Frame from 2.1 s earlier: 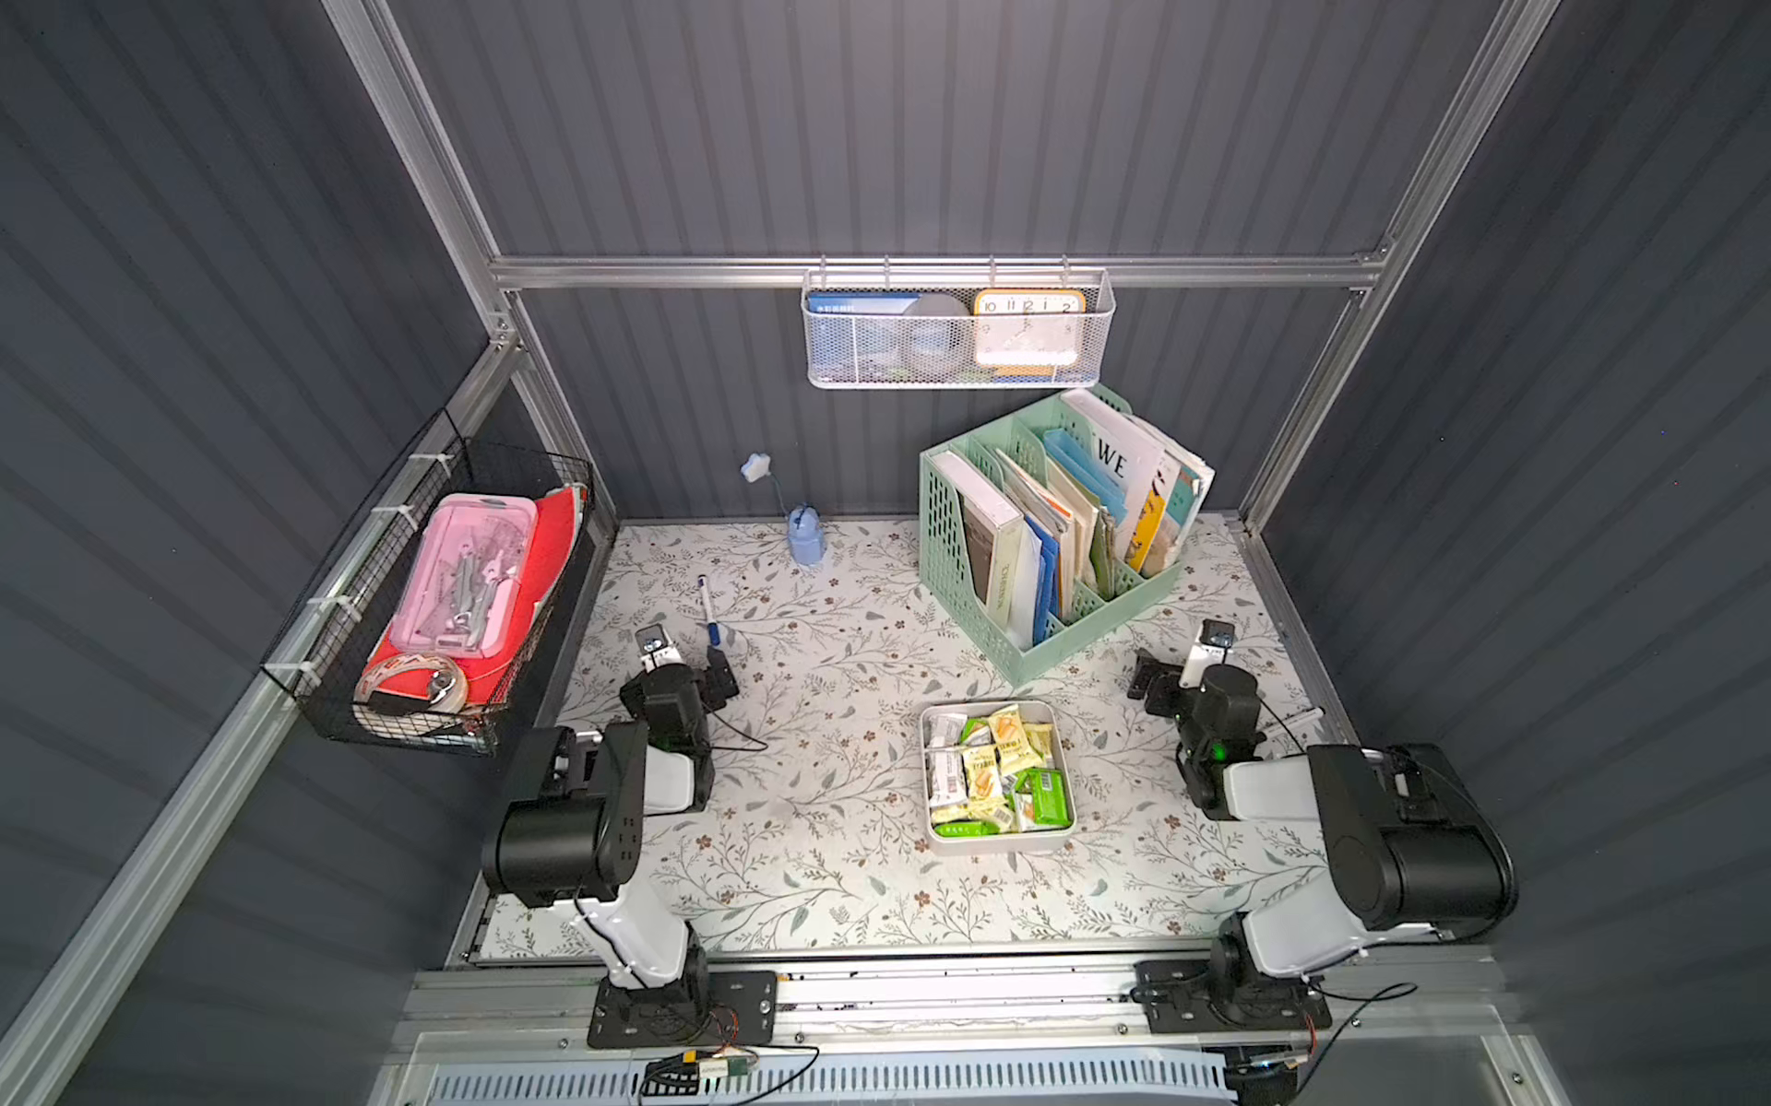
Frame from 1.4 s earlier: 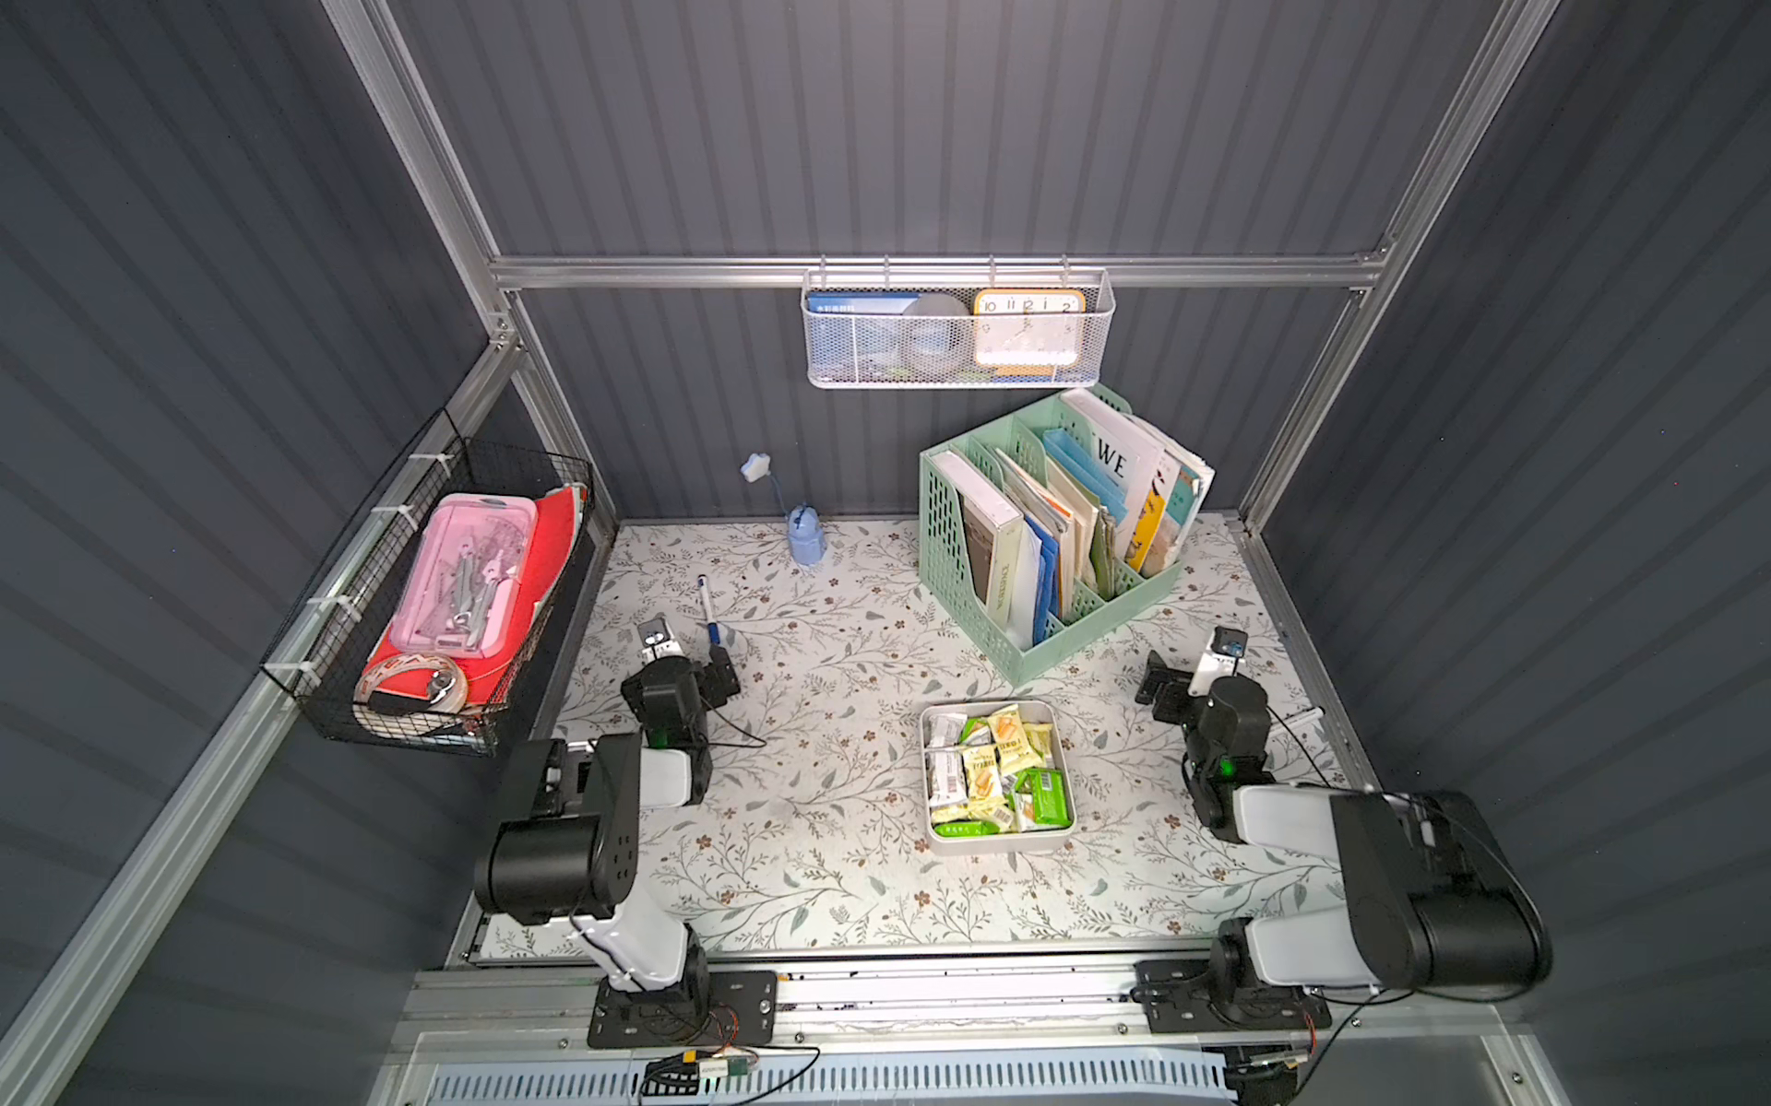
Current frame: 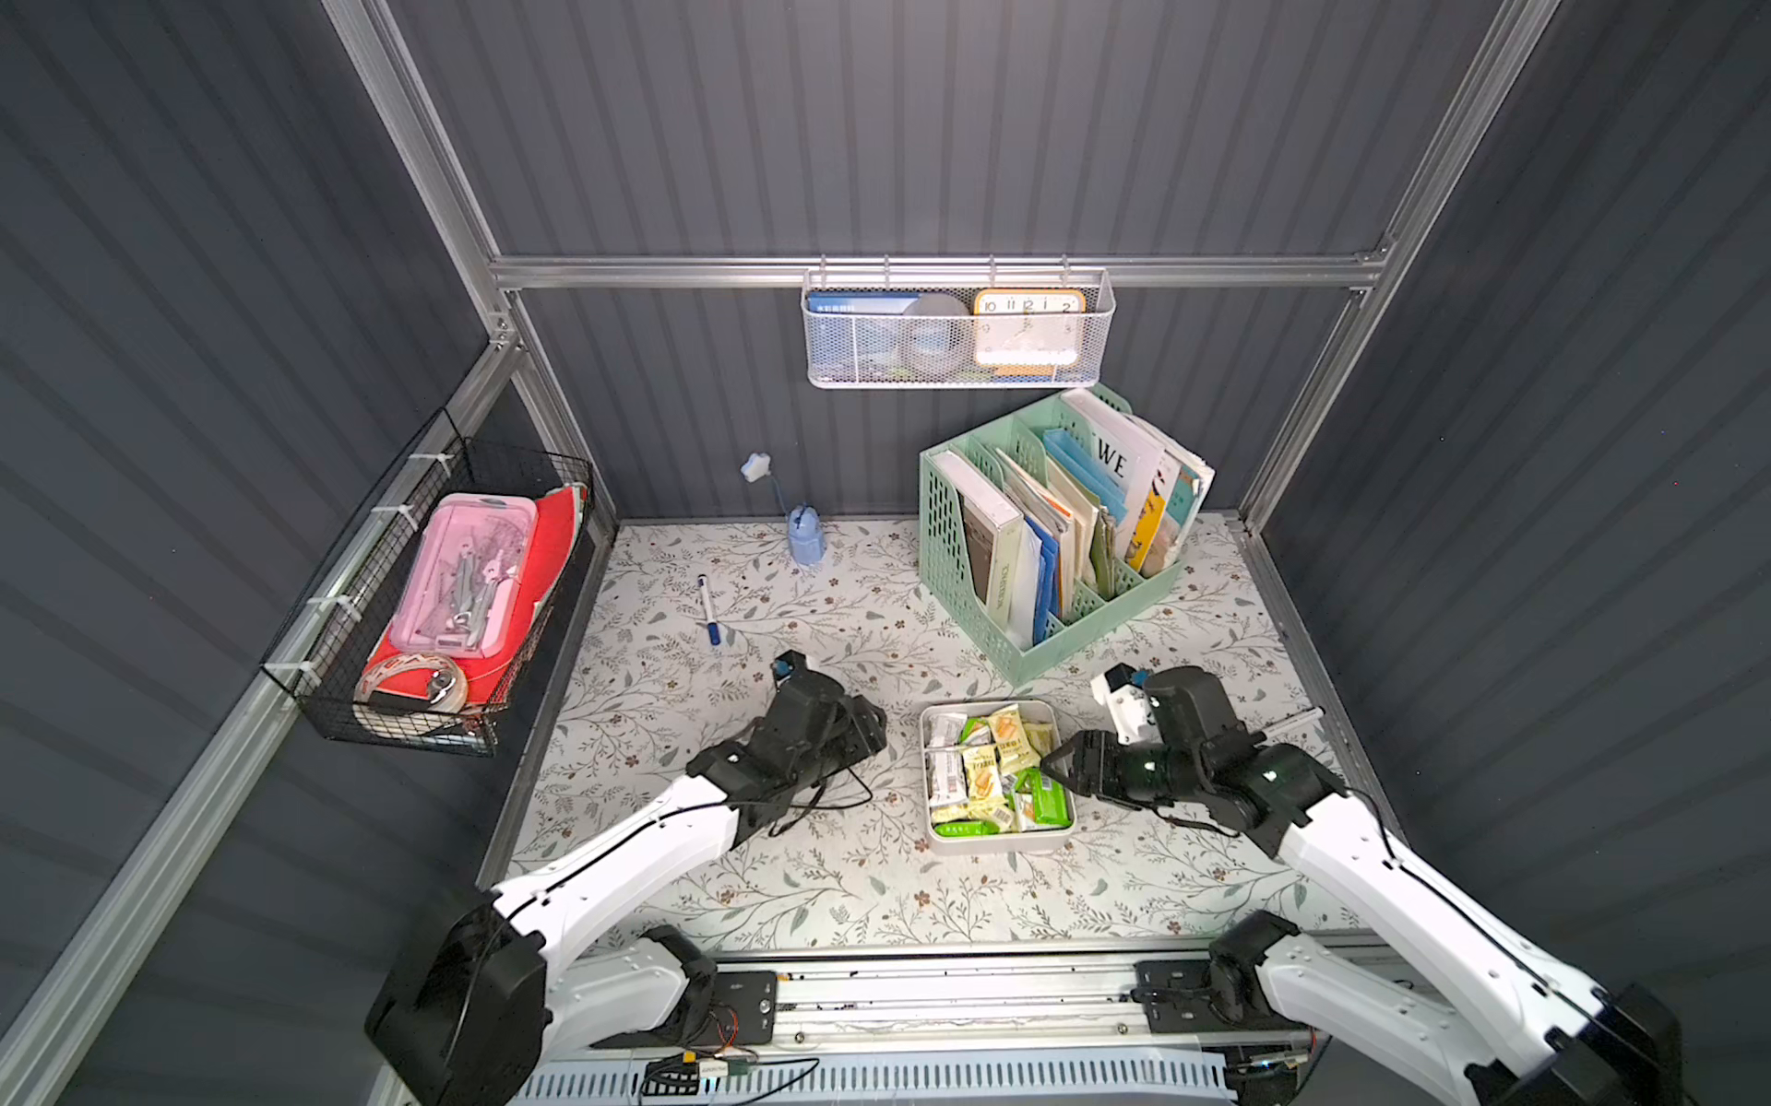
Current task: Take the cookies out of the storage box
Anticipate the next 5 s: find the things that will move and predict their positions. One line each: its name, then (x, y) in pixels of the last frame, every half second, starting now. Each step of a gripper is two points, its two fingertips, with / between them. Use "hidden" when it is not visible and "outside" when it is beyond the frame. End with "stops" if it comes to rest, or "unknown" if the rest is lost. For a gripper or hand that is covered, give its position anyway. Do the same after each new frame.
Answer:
yellow cookie packet: (982, 780) (982, 780) (982, 780) (982, 777) (941, 767) (863, 754) (788, 761) hidden hidden hidden (772, 766)
left gripper: (872, 708)/(883, 738) (905, 731)/(911, 759) (905, 728)/(911, 758) (899, 726)/(905, 756) (858, 724)/(863, 753) (787, 724)/(790, 750) (746, 753)/(749, 777) (751, 764)/(755, 788) (779, 750)/(786, 777) (865, 728)/(866, 761) (898, 736)/(903, 766)
right gripper: (1046, 758)/(1060, 782) (986, 745)/(997, 767) (980, 749)/(991, 768) (981, 754)/(989, 767) (942, 746)/(949, 758) (868, 729)/(876, 743) (797, 736)/(804, 751) (813, 728)/(821, 749) (885, 709)/(897, 738) (966, 712)/(979, 742) (946, 761)/(957, 782)

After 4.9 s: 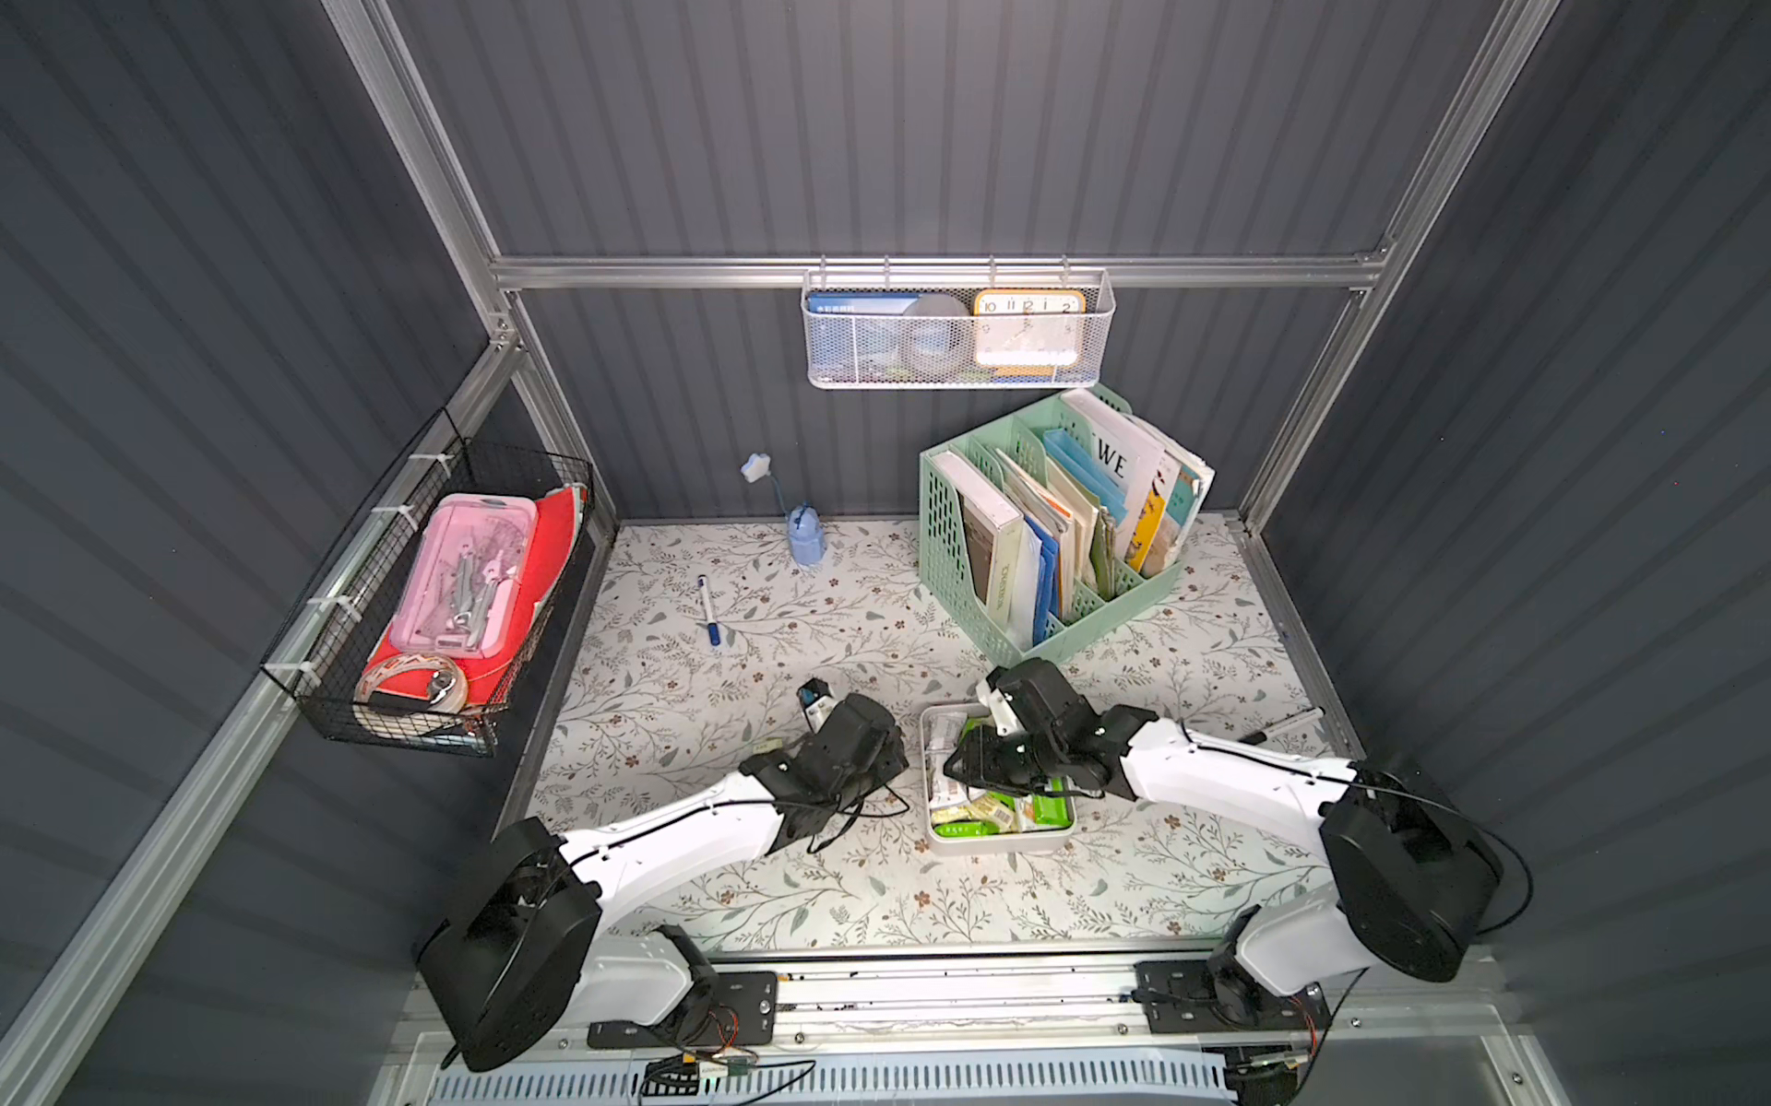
white cookie packet: (946, 777) (946, 777) (946, 777) (946, 767) (930, 749) (847, 749) (821, 755) hidden hidden hidden hidden
left gripper: (896, 735)/(902, 766) (905, 738)/(910, 769) (899, 738)/(905, 766) (884, 738)/(890, 766) (841, 732)/(849, 759) (770, 758)/(776, 781) (761, 769)/(767, 791) (802, 758)/(808, 783) (866, 735)/(872, 766) (993, 727)/(988, 763) (998, 753)/(979, 770)
right gripper: (946, 760)/(957, 782) (941, 766)/(952, 782) (938, 769)/(946, 780) (942, 759)/(950, 773) (929, 740)/(937, 754) (842, 736)/(850, 750) (813, 741)/(824, 757) (876, 732)/(889, 755) (991, 713)/(1005, 747) (1079, 722)/(1090, 766) (1084, 729)/(1095, 773)

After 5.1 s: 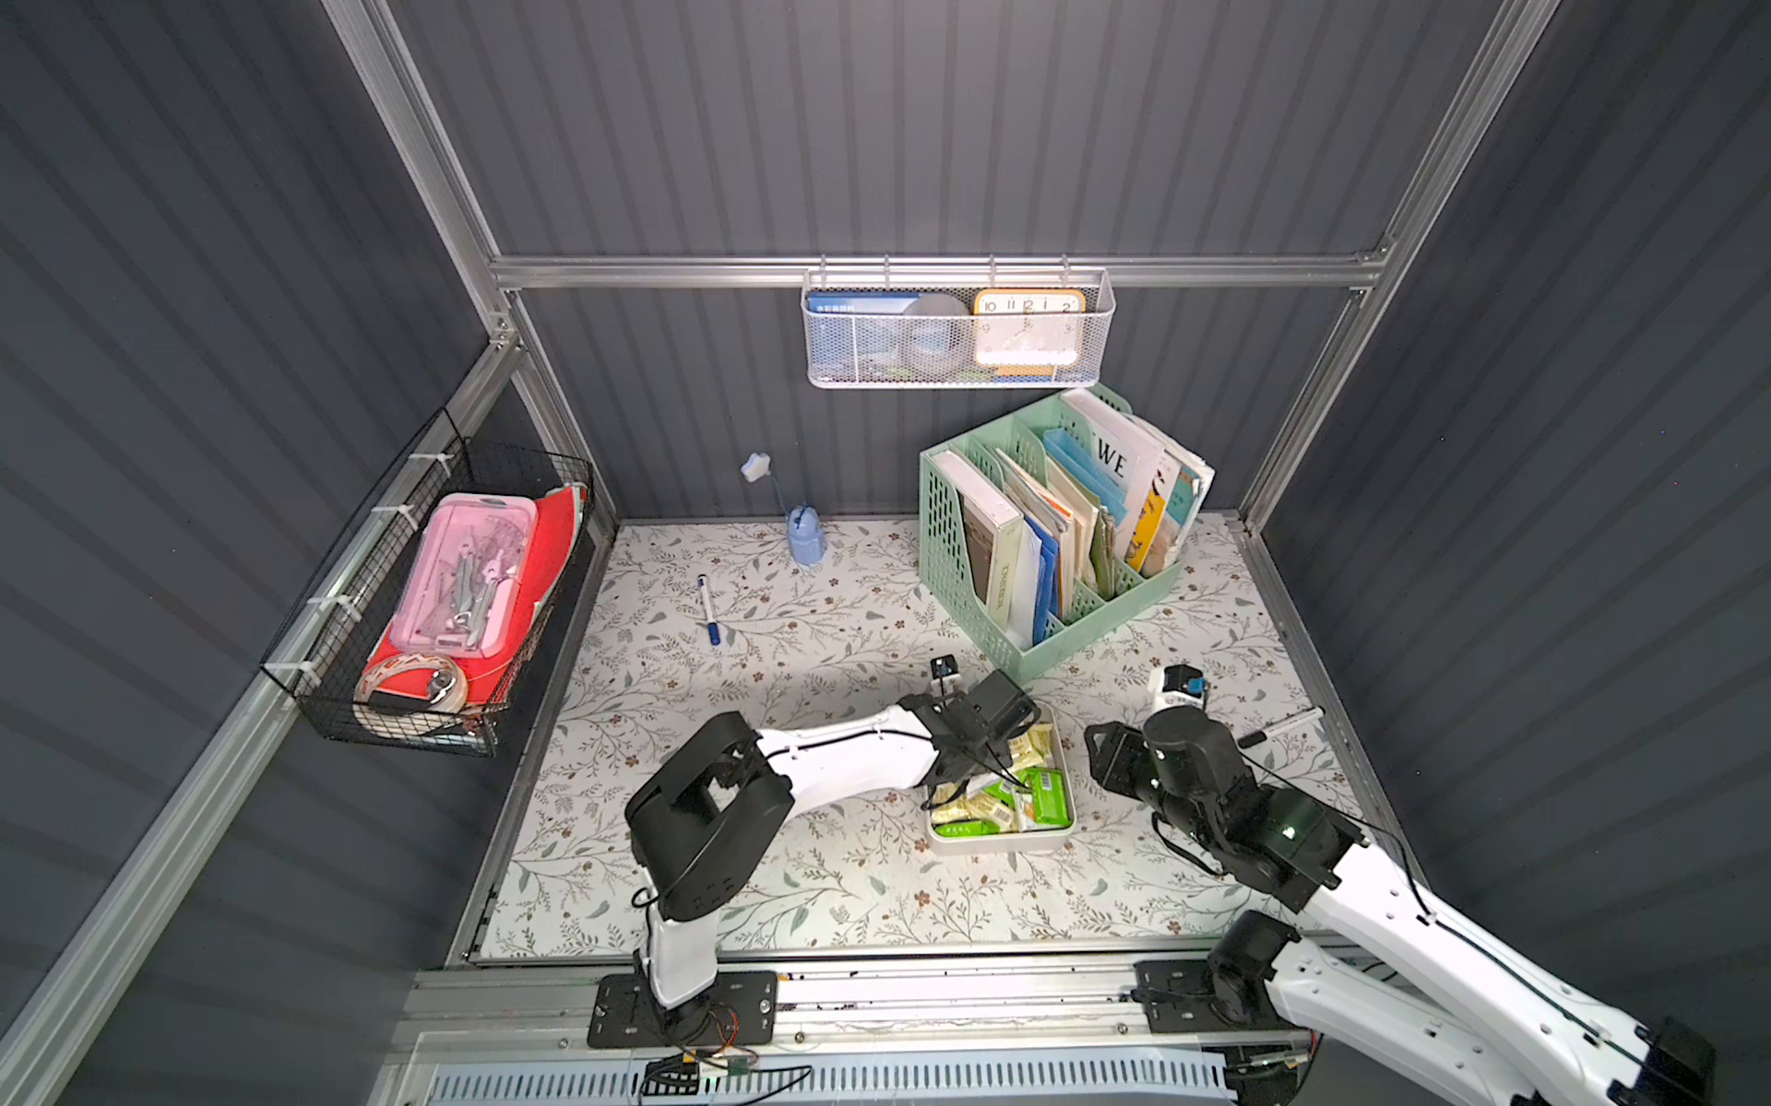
left gripper: (999, 758)/(977, 771) (996, 760)/(977, 770) (993, 754)/(976, 762) (962, 738)/(946, 746) (899, 735)/(881, 742) (887, 755)/(863, 760) (897, 741)/(879, 756) (903, 721)/(901, 748) (882, 716)/(882, 741) (863, 715)/(865, 740) (843, 714)/(848, 739)
right gripper: (1085, 730)/(1096, 774) (1084, 730)/(1095, 774) (1082, 730)/(1090, 774) (1082, 730)/(1090, 774) (1082, 730)/(1090, 774) (1080, 730)/(1089, 774) (1045, 725)/(1053, 766) (997, 722)/(1007, 756) stops

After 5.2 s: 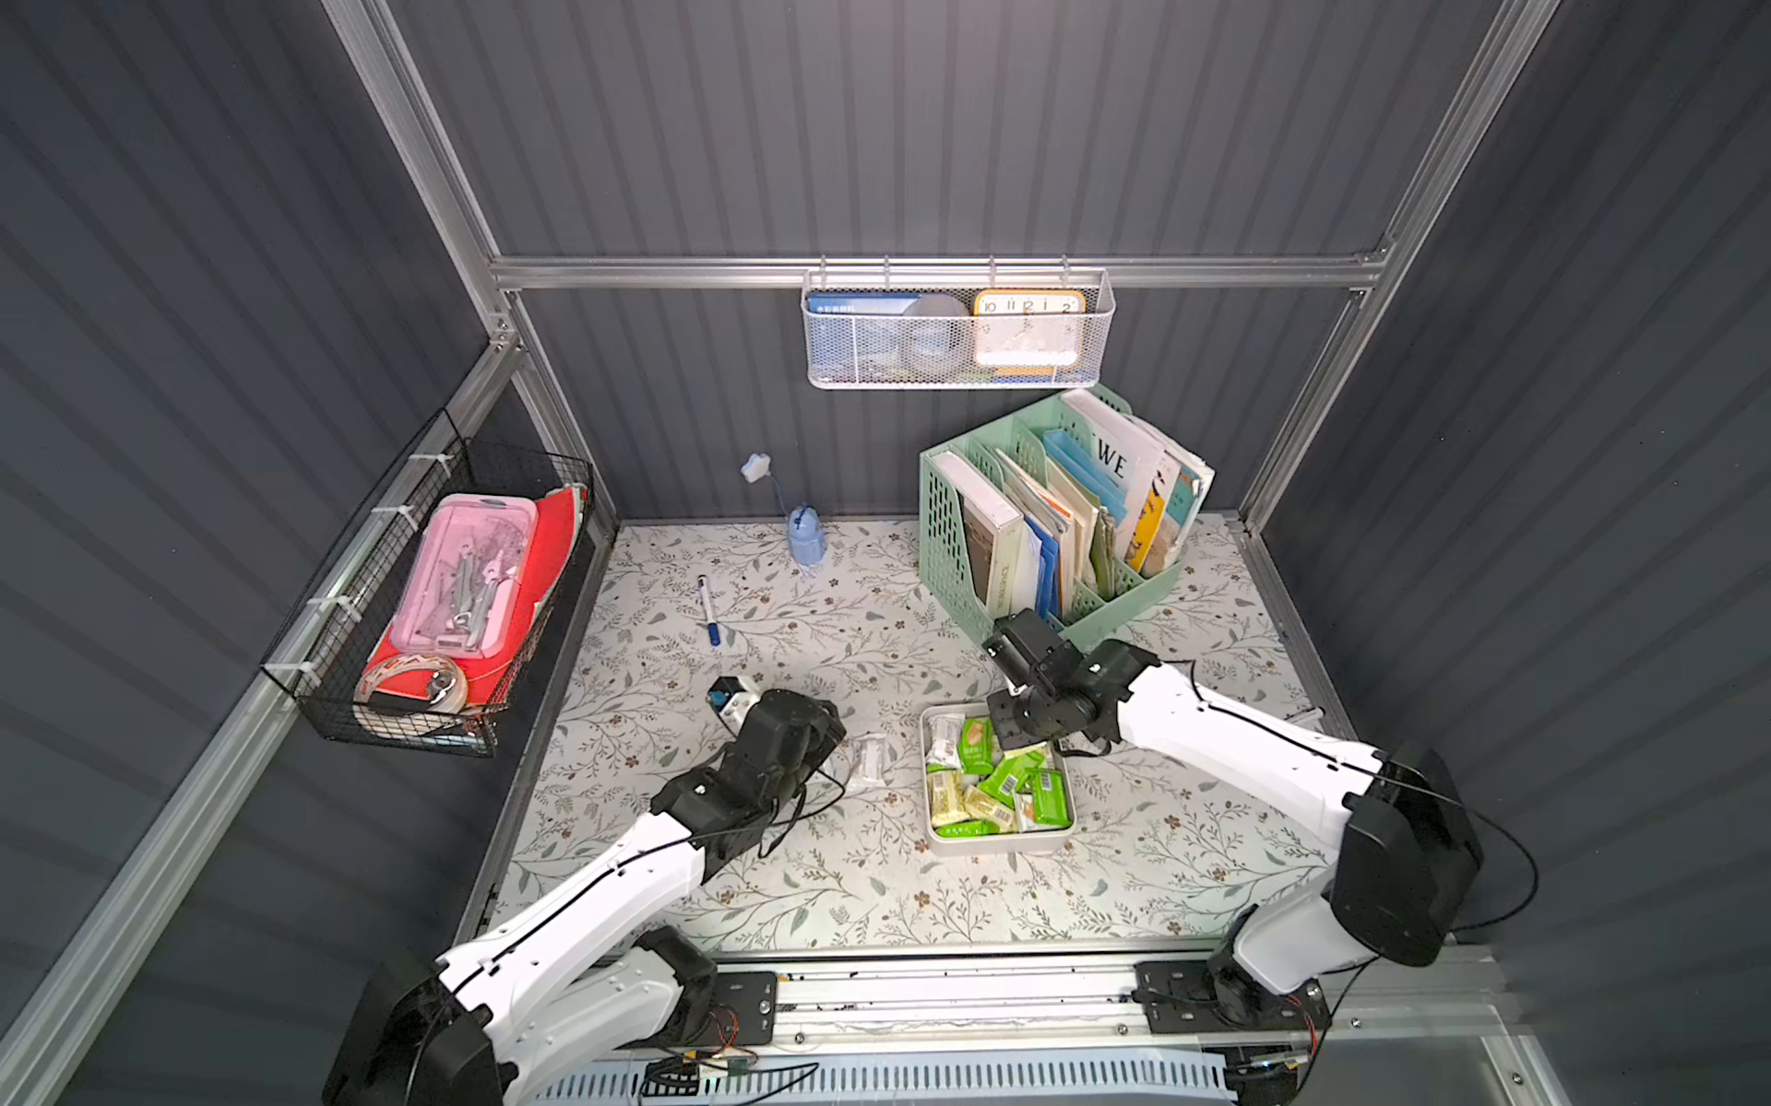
yellow cookie packet: (1015, 738) (940, 720) (874, 698) (863, 690) stops
white cookie packet: (944, 738) (944, 738) (944, 738) (944, 738) (944, 738) (944, 738) (944, 738) (944, 738) (944, 738) (944, 738) (917, 713)
left gripper: (836, 713)/(841, 738) (804, 721)/(810, 746) (780, 736)/(786, 758) (778, 741)/(782, 765) (789, 744)/(791, 769) (846, 745)/(847, 772) (902, 747)/(902, 774) (913, 749)/(916, 777) (916, 749)/(919, 777) (913, 747)/(916, 774) (847, 738)/(851, 763)
right gripper: (999, 733)/(1010, 744) (922, 713)/(935, 724) (853, 692)/(866, 703) (841, 688)/(859, 698) (847, 691)/(869, 701) (893, 705)/(912, 719) (938, 719)/(955, 738) (944, 722)/(957, 741) (938, 727)/(949, 741) (946, 727)/(955, 741) (921, 704)/(930, 718)

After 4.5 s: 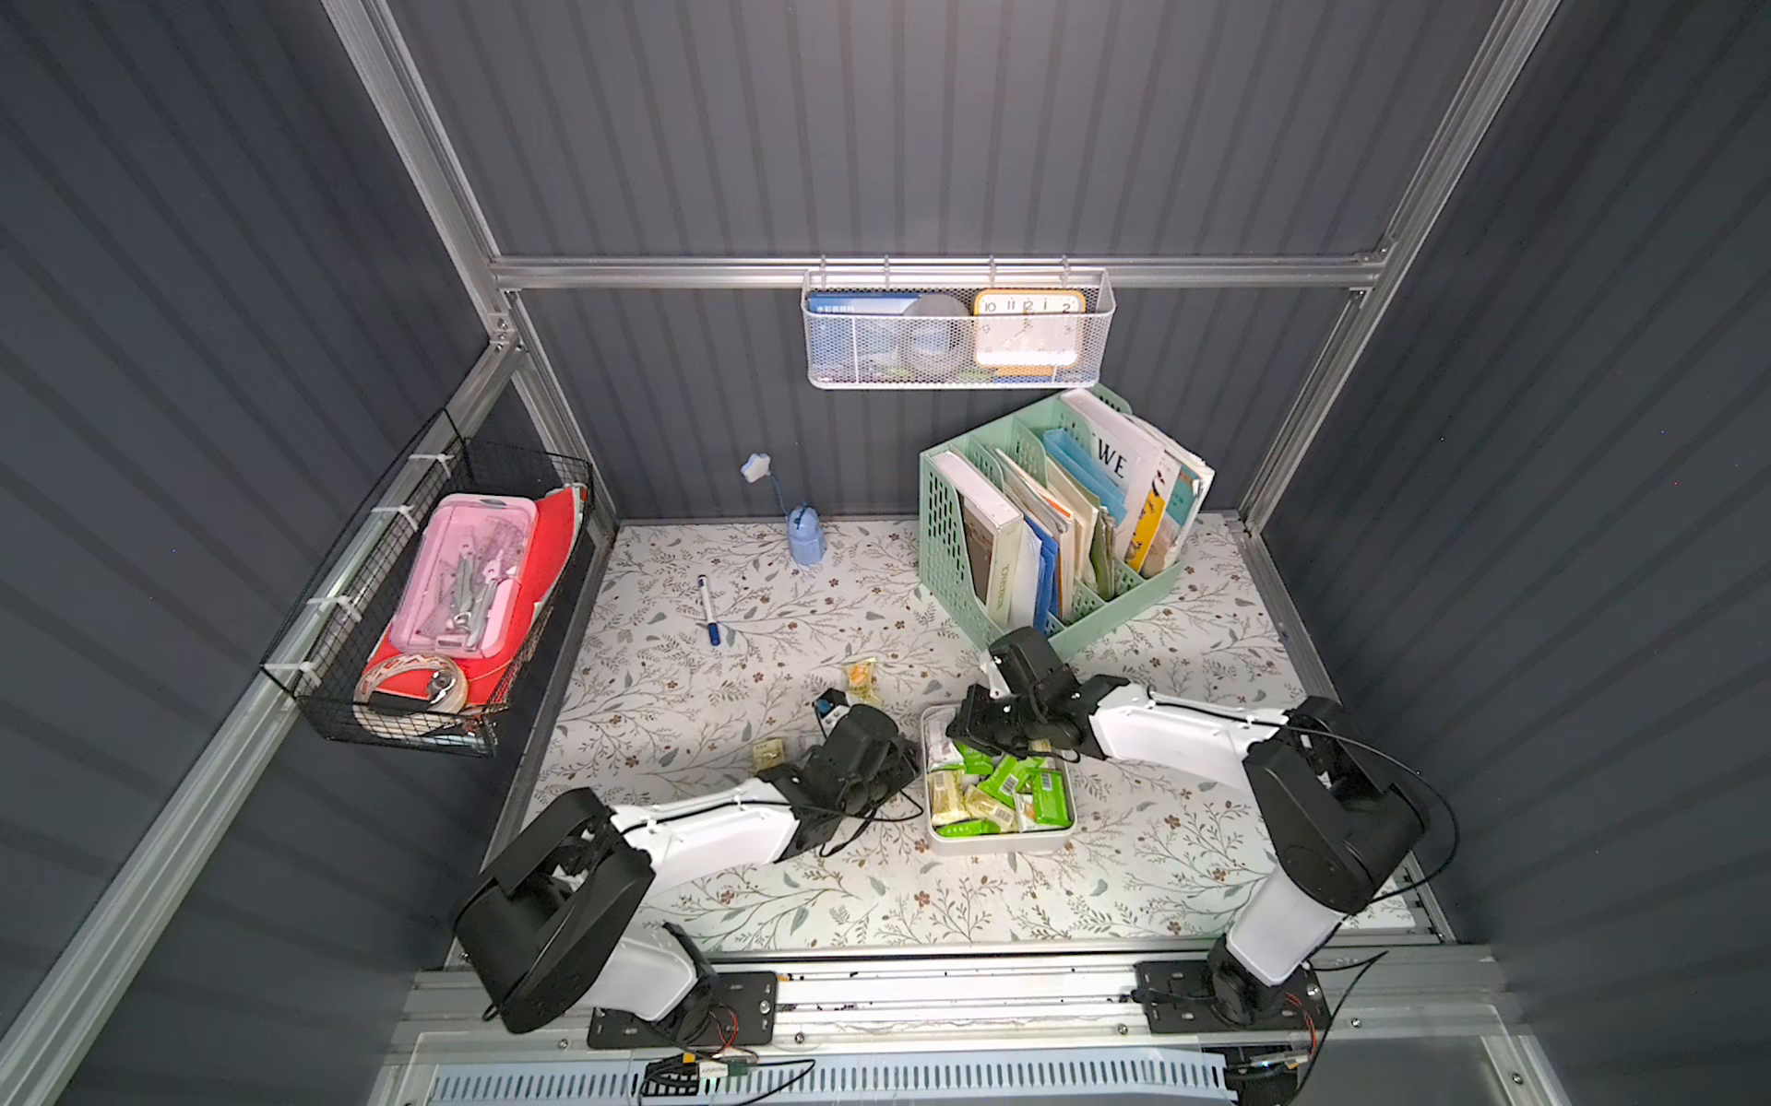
white cookie packet: (944, 738) (917, 713) (891, 688) (832, 688) (816, 694) (816, 694) hidden (816, 694) stops
left gripper: (913, 747)/(916, 774) (847, 738)/(851, 763) (780, 730)/(786, 752) (762, 747)/(766, 770) (764, 755)/(766, 780) (781, 741)/(787, 766) (868, 727)/(871, 757) (910, 726)/(915, 755) (928, 731)/(931, 757) (928, 733)/(931, 758) (894, 723)/(898, 748)
right gripper: (946, 727)/(955, 741) (921, 704)/(930, 718) (896, 680)/(905, 694) (839, 676)/(845, 690) (819, 680)/(827, 694) (831, 666)/(841, 688) (930, 681)/(944, 706) (968, 717)/(981, 744) (972, 737)/(984, 758) (969, 731)/(979, 748) (974, 716)/(982, 732)

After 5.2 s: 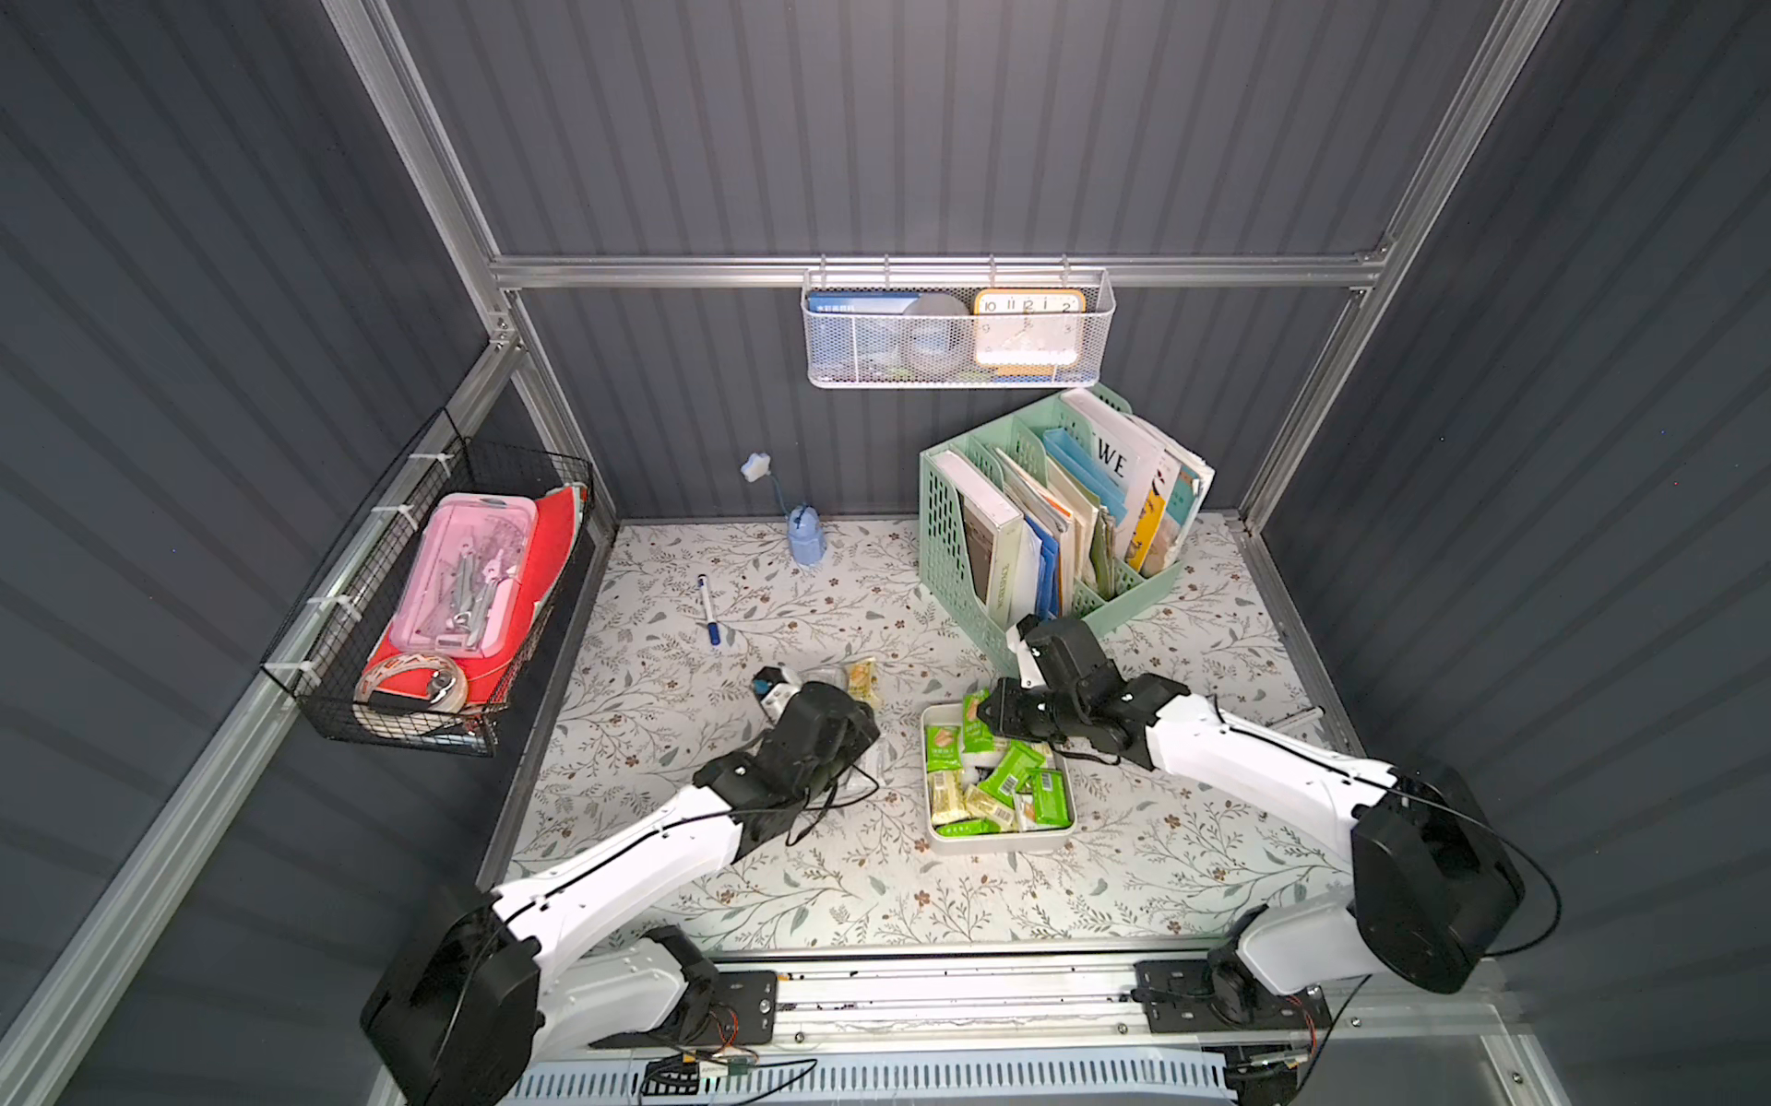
green cookie packet: (977, 719) (927, 688) (896, 686) (894, 694) hidden hidden (894, 694) (894, 694) (894, 694) (894, 694) hidden
left gripper: (872, 716)/(877, 741) (811, 724)/(816, 749) (805, 744)/(811, 769) (816, 744)/(822, 769) (921, 722)/(927, 752) (981, 742)/(970, 765) (1040, 763)/(1013, 777) (1031, 770)/(1006, 779) (1025, 771)/(1007, 778) (1024, 766)/(1007, 772) (990, 717)/(974, 728)
right gripper: (977, 708)/(985, 724) (927, 675)/(935, 691) (896, 666)/(902, 686) (899, 664)/(908, 688) (974, 675)/(988, 702) (1043, 693)/(1053, 731) (1112, 711)/(1118, 760) stops

